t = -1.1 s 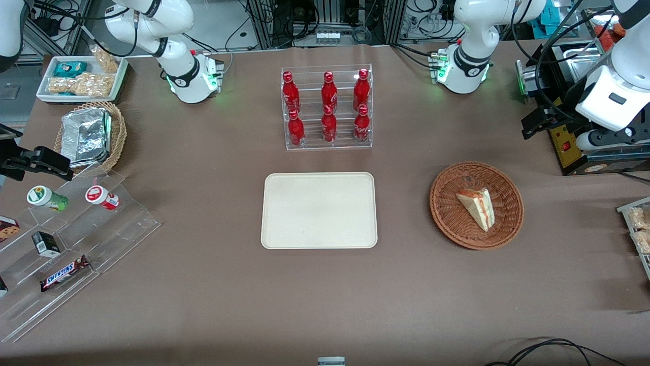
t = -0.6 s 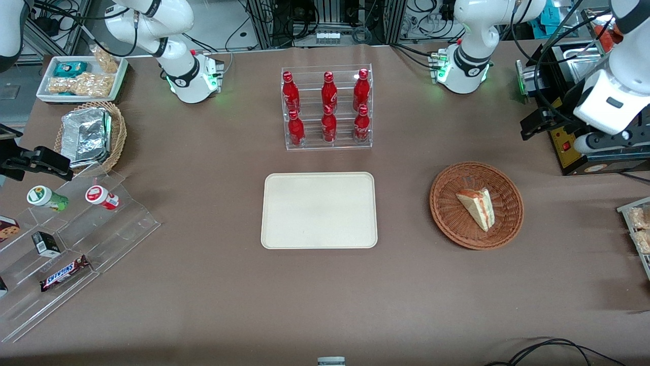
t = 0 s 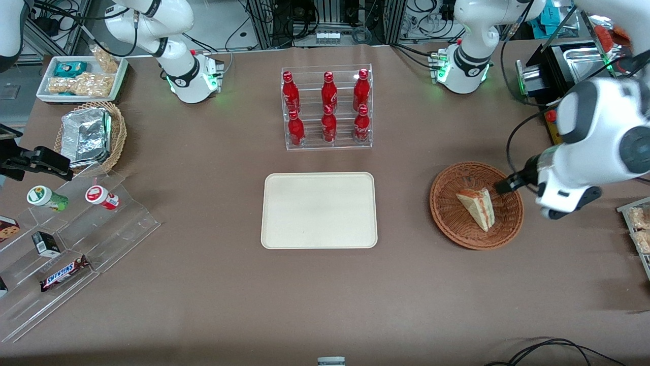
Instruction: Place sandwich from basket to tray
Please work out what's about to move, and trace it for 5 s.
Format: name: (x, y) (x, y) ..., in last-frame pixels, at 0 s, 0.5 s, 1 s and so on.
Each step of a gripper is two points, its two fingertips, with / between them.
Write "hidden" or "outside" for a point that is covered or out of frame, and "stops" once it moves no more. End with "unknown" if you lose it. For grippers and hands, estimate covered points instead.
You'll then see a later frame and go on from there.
triangular sandwich: (477, 207) (477, 207) (477, 208) (477, 209) (474, 206) (435, 201) (361, 201) (326, 207) (323, 214) stops
gripper: (498, 185)/(527, 170) (475, 198)/(496, 180) (470, 198)/(489, 181) (466, 201)/(483, 185) (473, 202)/(480, 195) (437, 185)/(442, 183) (354, 170)/(359, 169) (322, 190)/(326, 190) (316, 204)/(327, 201) (320, 208)/(349, 197) (421, 181)/(456, 167)

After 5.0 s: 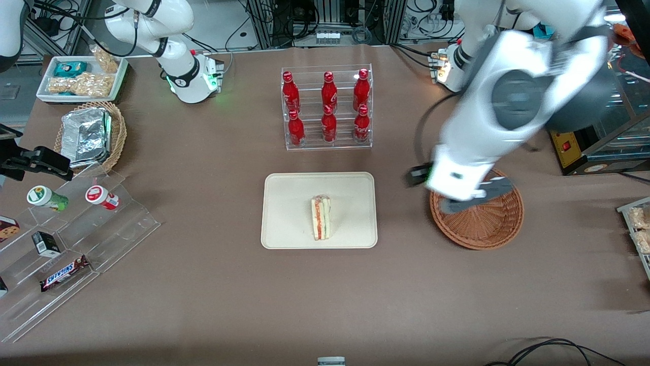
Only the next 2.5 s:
gripper: (416, 182)/(452, 168) (530, 153)/(568, 142) (543, 150)/(579, 142) (556, 134)/(598, 128) (552, 122)/(595, 117) (546, 134)/(588, 128)

